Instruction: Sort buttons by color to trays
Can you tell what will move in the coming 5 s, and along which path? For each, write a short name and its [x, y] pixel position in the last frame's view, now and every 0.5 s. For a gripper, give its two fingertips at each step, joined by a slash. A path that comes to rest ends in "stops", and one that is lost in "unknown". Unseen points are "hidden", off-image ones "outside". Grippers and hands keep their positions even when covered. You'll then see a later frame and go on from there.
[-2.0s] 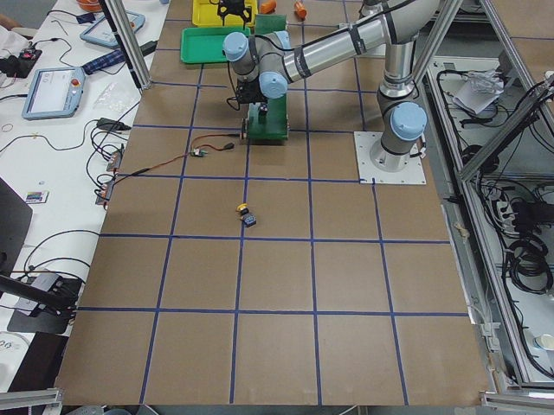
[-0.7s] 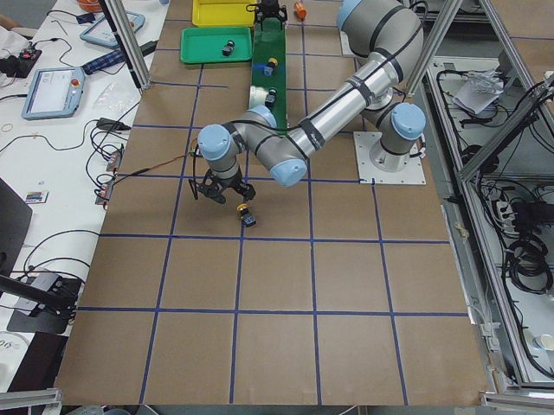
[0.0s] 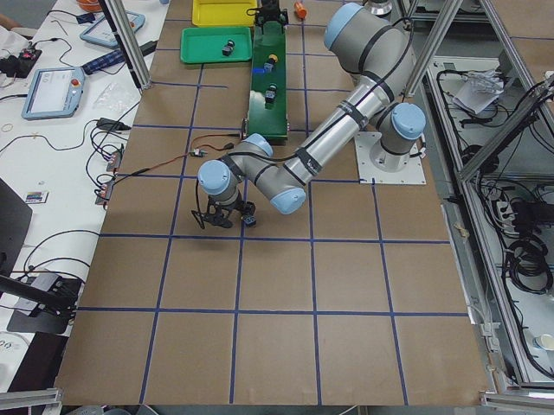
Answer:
yellow push button: [246, 215] [246, 215] [246, 215] hidden hidden hidden [244, 213] hidden hidden hidden [262, 109]
yellow push button: [270, 63] [270, 60] [270, 58] [270, 55] [270, 53] [271, 50] [271, 47] [271, 45] [271, 42] [261, 30] [249, 17]
green push button: [270, 94] [271, 91] [271, 87] [271, 84] [271, 81] [271, 78] [271, 75] [271, 72] [271, 69] hidden hidden
robot's left gripper: [248, 212]/[227, 205] [254, 212]/[231, 206] [255, 216]/[234, 211] [256, 220]/[235, 215] [259, 218]/[237, 213] [259, 217]/[239, 213] [252, 212]/[239, 209] [247, 206]/[235, 202] [253, 170]/[242, 167] [267, 130]/[256, 126] [266, 112]/[257, 106]
robot's right gripper: [282, 34]/[264, 35] [284, 38]/[266, 39] [284, 40]/[266, 40] [283, 41]/[265, 42] [282, 41]/[264, 40] [282, 42]/[265, 40] [283, 42]/[266, 39] [283, 43]/[266, 40] [281, 42]/[267, 40] [271, 36]/[263, 35] [252, 15]/[244, 14]

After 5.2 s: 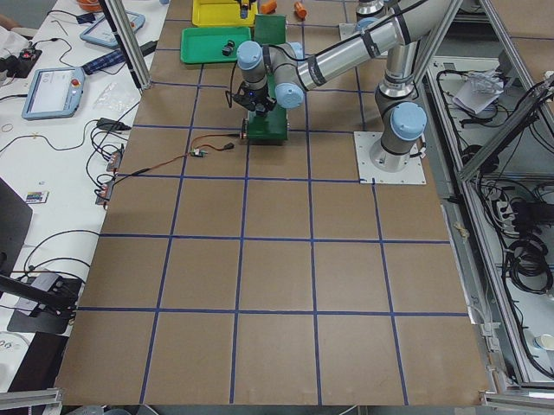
yellow push button: [262, 109] [263, 110] [263, 106] [263, 103] [263, 98] [264, 93] [264, 89] [264, 86] [264, 83] [264, 81] [264, 78]
green push button: hidden hidden hidden [272, 54] hidden hidden hidden [269, 41] [257, 38] [237, 33] [231, 34]
robot's left gripper: [268, 111]/[259, 106] [271, 107]/[254, 98] [263, 91]/[245, 78] [267, 85]/[252, 69] [273, 78]/[264, 62] [272, 74]/[268, 57] [275, 71]/[272, 54] [277, 74]/[274, 58] [280, 75]/[276, 58] [268, 70]/[265, 52] [250, 58]/[249, 40]
robot's right gripper: [250, 10]/[242, 9] [252, 8]/[242, 7] [261, 2]/[244, 2] [277, 7]/[260, 8] [281, 20]/[264, 22] [282, 35]/[264, 36] [283, 41]/[265, 42] [279, 42]/[270, 42] [259, 29]/[251, 29] [242, 15]/[232, 14] [250, 10]/[232, 9]

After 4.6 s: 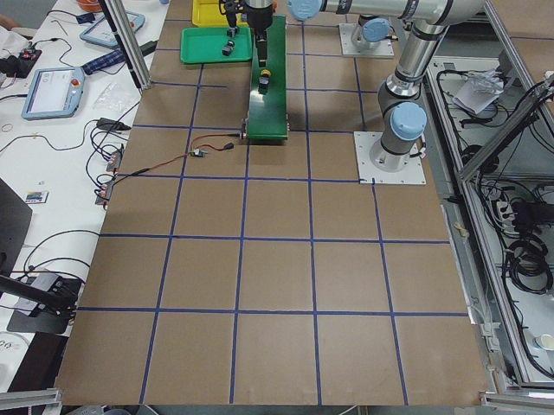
yellow push button: [264, 80] [265, 77] [265, 73] [265, 70] [265, 68] [265, 65] [265, 62] [265, 59] [265, 57] [265, 54] [266, 52]
robot's left gripper: [262, 67]/[260, 49] [248, 56]/[247, 39] [247, 54]/[245, 38] [247, 54]/[245, 38] [250, 52]/[248, 36] [264, 51]/[264, 34] [267, 52]/[266, 35] stops
robot's right gripper: [244, 13]/[231, 12] [255, 10]/[237, 9] [280, 27]/[262, 27] [284, 35]/[266, 34] [282, 36]/[265, 34] [279, 39]/[261, 37] [279, 41]/[261, 39] [280, 45]/[261, 43] [279, 48]/[261, 46] [276, 49]/[258, 47] [275, 50]/[258, 48]

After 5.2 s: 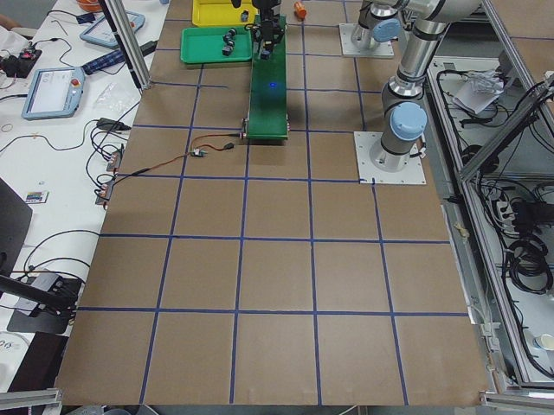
yellow push button: [266, 51] [252, 36] [239, 21] [230, 10] stops
robot's right gripper: [272, 51]/[259, 49] [263, 43]/[255, 42] [241, 21]/[233, 19] [235, 7]/[228, 6] [240, 3]/[227, 1] outside outside outside outside outside outside

